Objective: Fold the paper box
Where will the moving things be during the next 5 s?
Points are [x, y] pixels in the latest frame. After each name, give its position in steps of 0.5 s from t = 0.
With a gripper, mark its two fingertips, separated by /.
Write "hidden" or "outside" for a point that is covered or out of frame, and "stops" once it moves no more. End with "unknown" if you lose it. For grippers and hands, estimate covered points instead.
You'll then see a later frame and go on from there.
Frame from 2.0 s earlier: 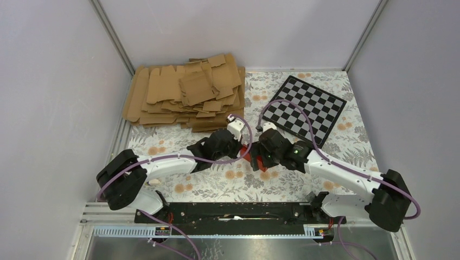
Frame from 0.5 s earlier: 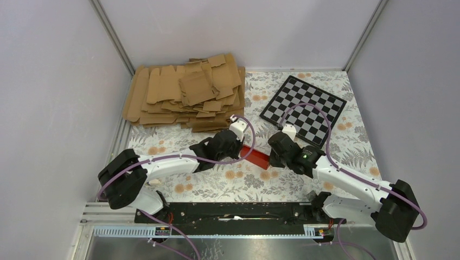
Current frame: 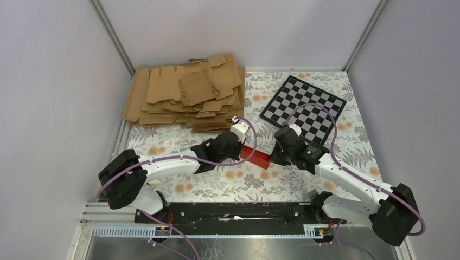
robot's right gripper: [270, 158]/[270, 158] [270, 159]/[270, 159] [271, 159]/[271, 159] [272, 159]/[272, 159] [270, 161]/[271, 161] [264, 160]/[280, 161] [264, 157]/[282, 156] [271, 156]/[272, 156] [269, 166]/[273, 166] [257, 151]/[272, 146] [260, 161]/[271, 154]

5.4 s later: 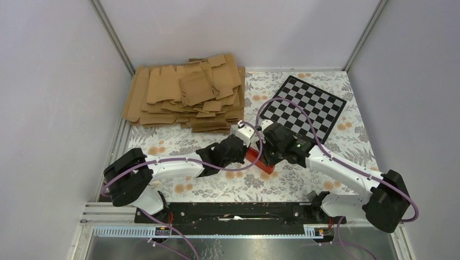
robot's left gripper: [247, 149]/[247, 149] [249, 148]/[249, 148] [251, 148]/[251, 148] [251, 148]/[251, 148] [243, 149]/[248, 153] [236, 138]/[251, 139] [243, 146]/[256, 144] [247, 145]/[254, 144] [248, 144]/[254, 143] stops
robot's right gripper: [263, 161]/[268, 157] [263, 161]/[269, 158] [259, 165]/[273, 158] [263, 165]/[269, 162] [262, 165]/[268, 162] [262, 164]/[268, 162] [262, 164]/[267, 162] [261, 165]/[268, 162] [257, 169]/[272, 163] [258, 166]/[276, 160] [268, 165]/[283, 161]

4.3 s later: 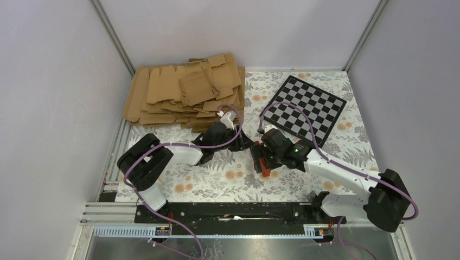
red paper box: [263, 159] [263, 159] [263, 159] [264, 159] [264, 159] [264, 159] [266, 157] [294, 121] [342, 134] [353, 139] [354, 139]
robot's left gripper: [248, 143]/[253, 143] [250, 144]/[256, 144] [251, 144]/[256, 144] [251, 144]/[256, 144] [251, 144]/[255, 144] [250, 144]/[256, 144] [244, 145]/[254, 146] [228, 138]/[241, 141] [219, 145]/[233, 150] [218, 144]/[235, 150] [203, 140]/[222, 144]
robot's right gripper: [255, 167]/[274, 161] [264, 164]/[279, 160] [267, 168]/[283, 164] [266, 164]/[280, 160] [269, 166]/[280, 164] [257, 161]/[273, 156] [263, 160]/[268, 158] [289, 134]/[295, 132] [339, 127]/[344, 126] [315, 120]/[334, 122] [291, 135]/[309, 140]

